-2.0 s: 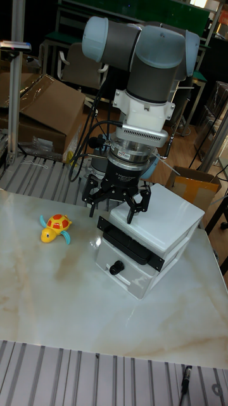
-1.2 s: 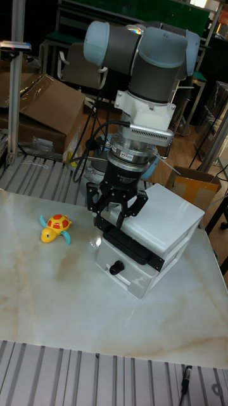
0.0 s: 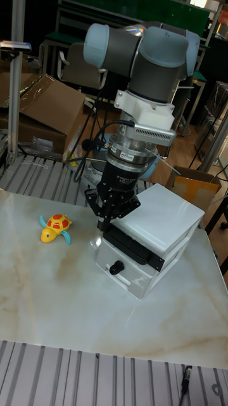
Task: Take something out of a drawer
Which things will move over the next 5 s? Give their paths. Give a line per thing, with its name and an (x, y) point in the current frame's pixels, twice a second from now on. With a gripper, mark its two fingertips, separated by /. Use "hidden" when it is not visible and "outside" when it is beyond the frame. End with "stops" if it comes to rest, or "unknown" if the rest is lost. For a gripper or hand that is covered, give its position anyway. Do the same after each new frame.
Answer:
white drawer with black handle: (143, 235) (143, 235) (143, 235) (143, 235) (143, 235) (143, 235) (143, 235) (143, 235) (142, 235) (141, 237) (139, 238)
black two-finger gripper: (99, 229)/(103, 230) (99, 229)/(102, 230) (100, 231)/(104, 232) (102, 233)/(105, 233) (105, 234)/(108, 235) (106, 238)/(119, 238) (108, 242)/(126, 241) (108, 244)/(126, 242) (108, 247)/(125, 243) (106, 250)/(123, 246) (105, 253)/(122, 248)

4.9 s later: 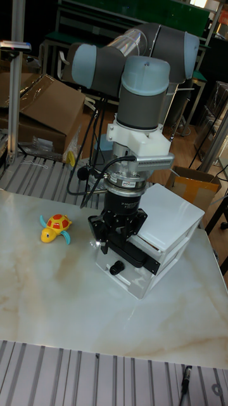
black two-finger gripper: (105, 253)/(122, 248) (105, 252)/(123, 247) (113, 249)/(124, 246) (115, 249)/(123, 246) (115, 249)/(118, 247) (110, 249)/(115, 247) (107, 250)/(114, 247) (104, 250)/(113, 246) (104, 248)/(117, 242) (104, 247)/(120, 240) (99, 251)/(113, 243)

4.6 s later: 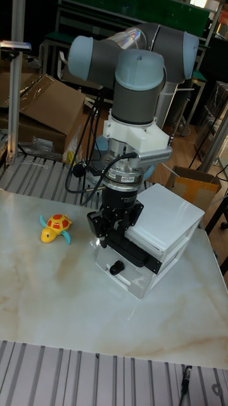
white drawer with black handle: (140, 237) (138, 239) (136, 240) (135, 241) (135, 242) (128, 246) (125, 248) (122, 250) (118, 252) (117, 252) (119, 251)
white plastic drawer cabinet: (150, 241) (150, 241) (150, 241) (150, 241) (150, 241) (150, 241) (150, 241) (149, 241) (146, 242) (144, 243) (144, 243)
black two-finger gripper: (104, 248)/(120, 240) (97, 252)/(111, 244) (93, 254)/(106, 246) (94, 253)/(105, 245) (92, 255)/(105, 247) (83, 259)/(97, 251) (79, 261)/(92, 253) (75, 263)/(89, 255) (71, 265)/(85, 257) (69, 266)/(84, 258) (70, 266)/(87, 257)

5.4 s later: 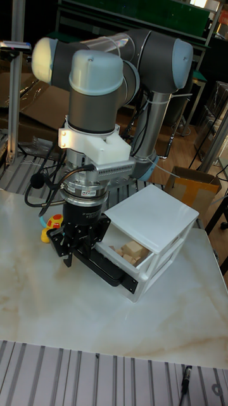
black two-finger gripper: (68, 266)/(85, 257) (65, 270)/(83, 261) (65, 269)/(83, 260) (67, 267)/(84, 257) (68, 262)/(85, 253) (71, 257)/(89, 249) (77, 253)/(95, 246) (88, 251)/(105, 245) (89, 256)/(106, 250) (91, 260)/(107, 253) (92, 258)/(109, 251)

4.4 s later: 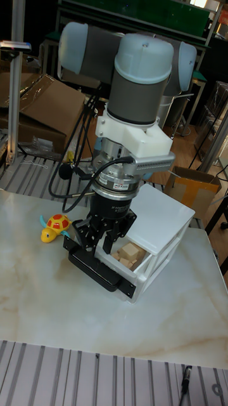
white drawer with black handle: (116, 254) (116, 254) (116, 254) (116, 255) (116, 255) (116, 255) (116, 255) (113, 256) (111, 257) stops
black two-finger gripper: (90, 260)/(107, 253) (92, 258)/(108, 252) (93, 256)/(110, 250) (94, 254)/(112, 248) (95, 257)/(112, 252) (95, 261)/(112, 255) (96, 265)/(112, 258) (91, 265)/(108, 258) (87, 265)/(103, 257) (82, 265)/(99, 257) (84, 261)/(101, 254)

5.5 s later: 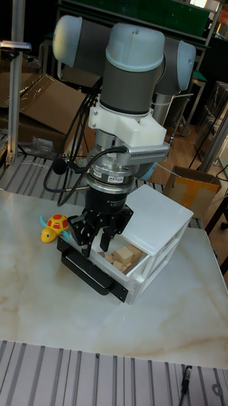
white drawer with black handle: (110, 257) (110, 257) (110, 257) (110, 257) (108, 258) (107, 259) (105, 260) stops
black two-finger gripper: (86, 257)/(104, 251) (85, 261)/(108, 253) (85, 264)/(109, 256) (87, 270)/(108, 261) (85, 270)/(106, 261) (83, 269)/(104, 260) (80, 267)/(102, 259) (83, 262)/(103, 255) (88, 254)/(105, 251) (90, 252)/(110, 252) (90, 252)/(112, 253)

